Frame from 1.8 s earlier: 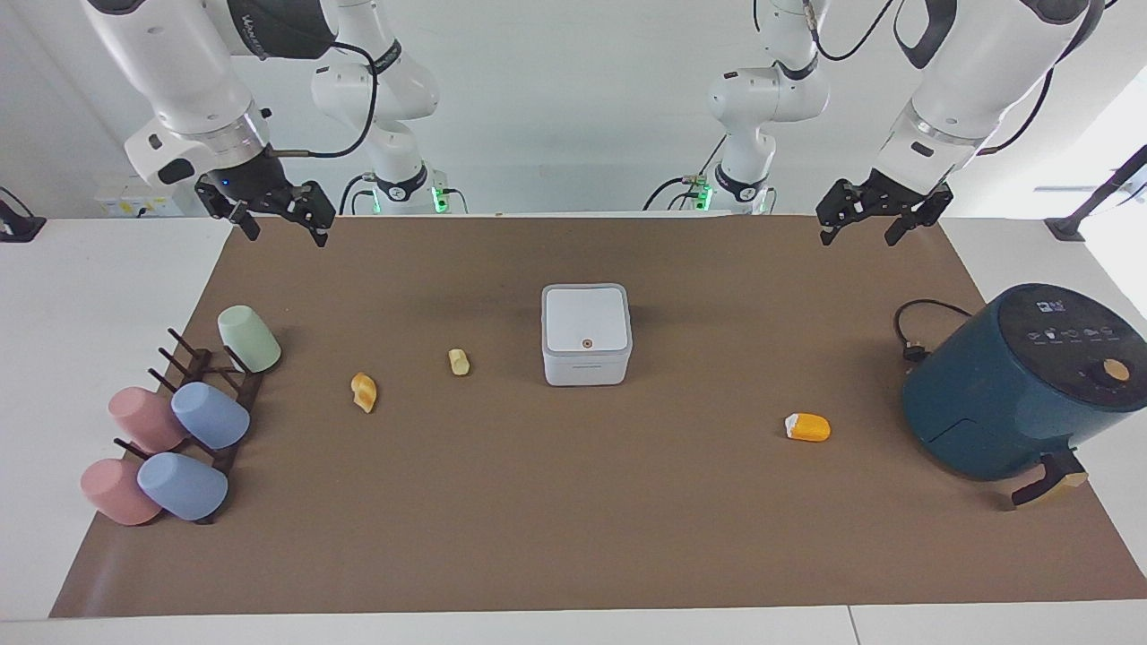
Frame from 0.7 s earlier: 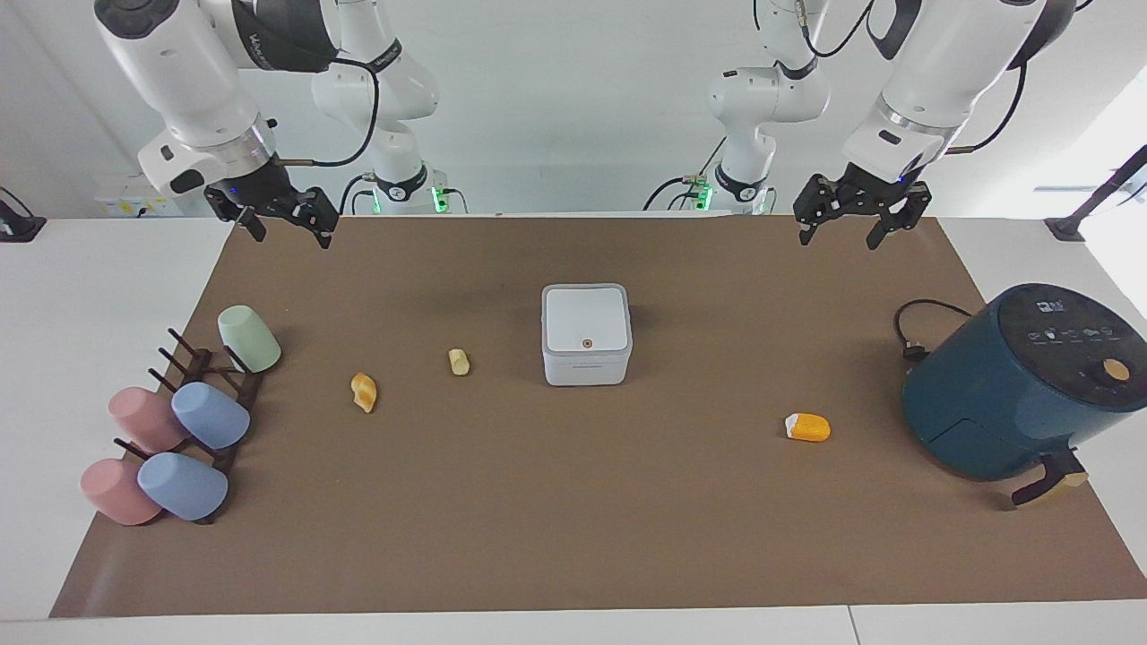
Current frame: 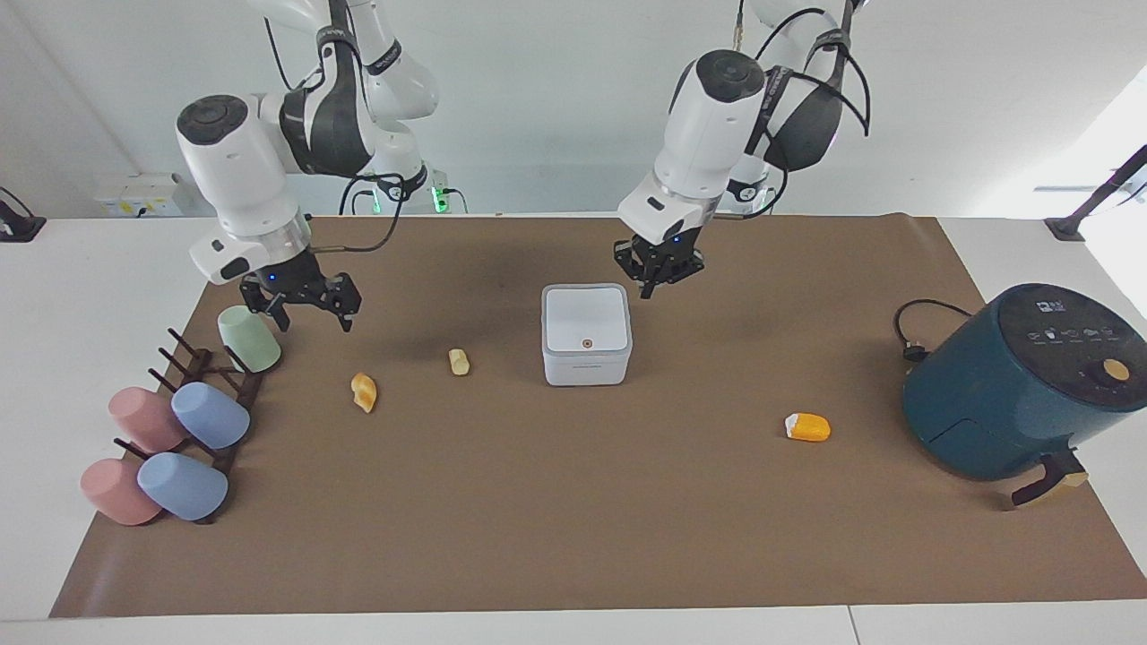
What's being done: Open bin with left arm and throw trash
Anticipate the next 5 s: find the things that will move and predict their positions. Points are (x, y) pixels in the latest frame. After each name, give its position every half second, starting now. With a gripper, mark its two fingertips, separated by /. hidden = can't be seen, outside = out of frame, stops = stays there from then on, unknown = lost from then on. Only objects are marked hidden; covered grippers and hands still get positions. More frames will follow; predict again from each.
yellow-orange curved scrap: (364, 391) (364, 391) (364, 391) (364, 394) (359, 371) (380, 329) (415, 309) (476, 302) (551, 315) (582, 314) (596, 304)
robot's left gripper: (645, 296)/(650, 297) (602, 325)/(603, 325) (582, 340)/(582, 340) (583, 344)/(584, 344) (586, 349)/(587, 349) (586, 350)/(586, 350) (586, 349)/(587, 350) (613, 322)/(613, 322) (702, 295)/(703, 295) (770, 330)/(812, 323) (809, 404)/(824, 366)
robot's right gripper: (288, 327)/(346, 328) (340, 392)/(392, 389) (338, 397)/(384, 387) (360, 395)/(368, 393) (358, 369)/(361, 369) (382, 325)/(385, 325) (414, 305)/(417, 305) (475, 297)/(478, 297) (554, 312)/(557, 312) (574, 315)/(590, 313) (553, 305)/(604, 298)

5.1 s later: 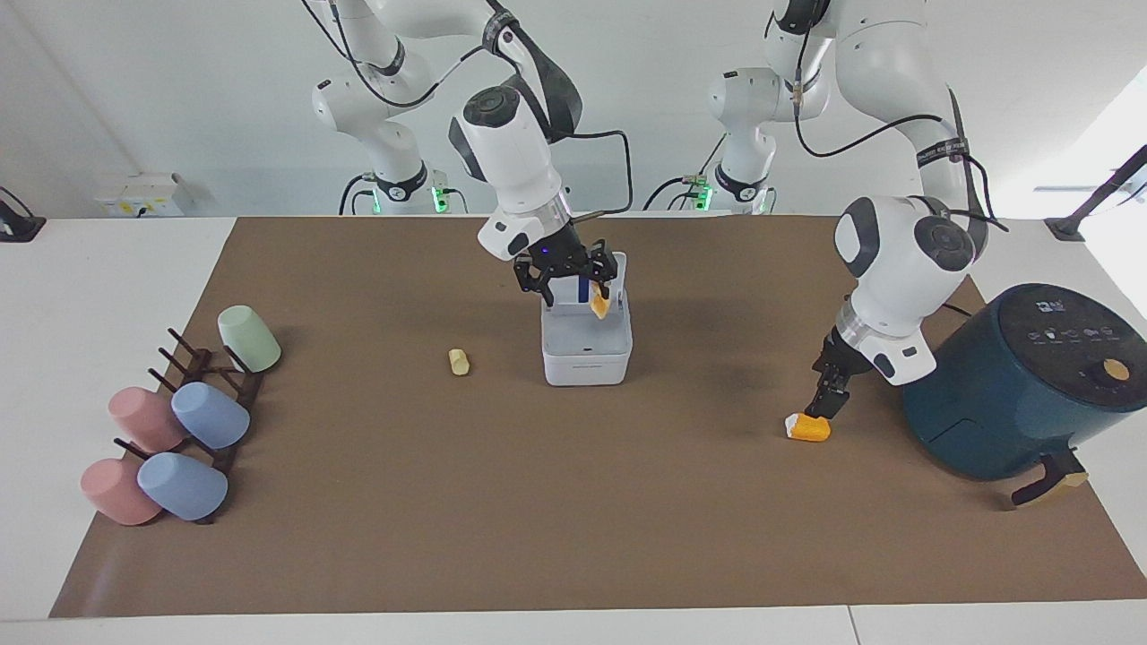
small pale yellow scrap: (459, 362) (459, 362) (459, 362) (459, 362) (459, 362) (459, 362) (459, 361) (458, 340) (469, 321) (528, 312) (561, 313)
orange piece with white end: (806, 426) (806, 426) (806, 426) (805, 423) (766, 404) (661, 358) (613, 336) (595, 328) (583, 334) stops
robot's left gripper: (815, 415)/(821, 373) (814, 440)/(806, 395) (813, 448)/(802, 404) (807, 439)/(802, 420) (783, 429)/(783, 409) (634, 363)/(651, 352) (593, 338)/(614, 334) (580, 331)/(602, 329) (567, 327)/(611, 325) (618, 331)/(671, 324) (761, 306)/(820, 304)
robot's right gripper: (553, 303)/(605, 296) (550, 305)/(602, 298) (478, 348)/(530, 333) (446, 377)/(494, 363) (434, 381)/(479, 365) (440, 374)/(480, 359) (457, 367)/(463, 365) (458, 345)/(462, 344) (468, 320)/(473, 319) (532, 315)/(536, 314) (574, 317)/(579, 316)

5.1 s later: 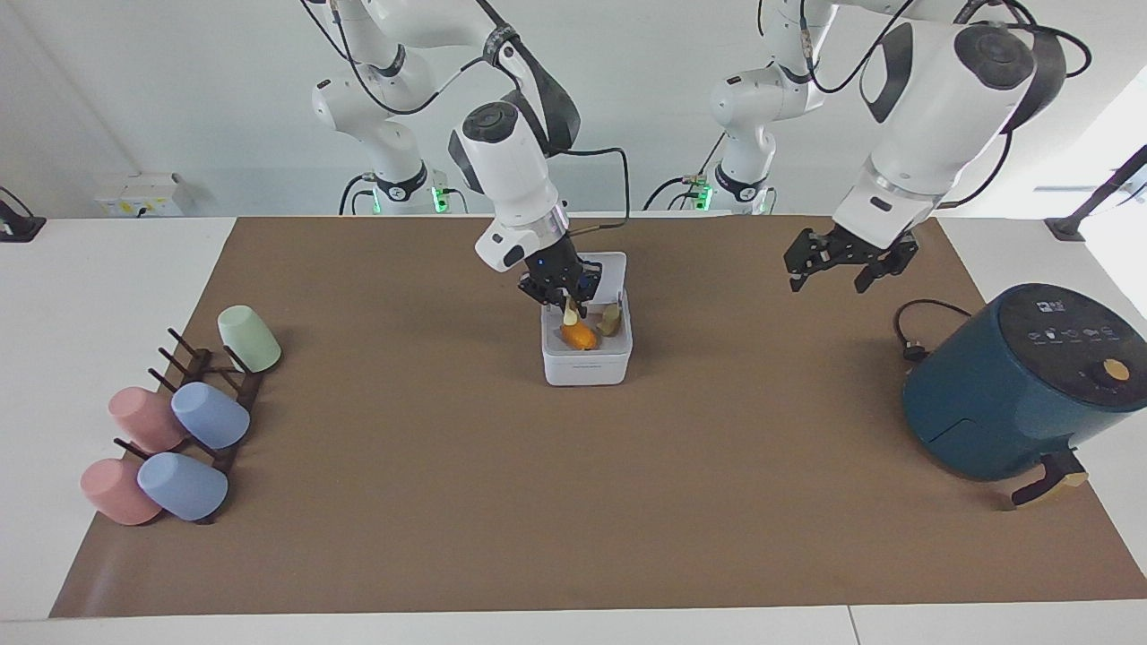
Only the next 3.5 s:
robot's left gripper: (798, 289)/(858, 288) (842, 240)/(903, 237) (835, 230)/(897, 226) (835, 216)/(898, 211) (826, 229)/(885, 226) (831, 237)/(890, 233) stops
robot's right gripper: (570, 316)/(583, 315) (557, 308)/(607, 302) (558, 309)/(608, 303) (528, 321)/(579, 318) (407, 334)/(459, 330) (311, 308)/(366, 311) (263, 267)/(326, 271) (242, 234)/(307, 241)

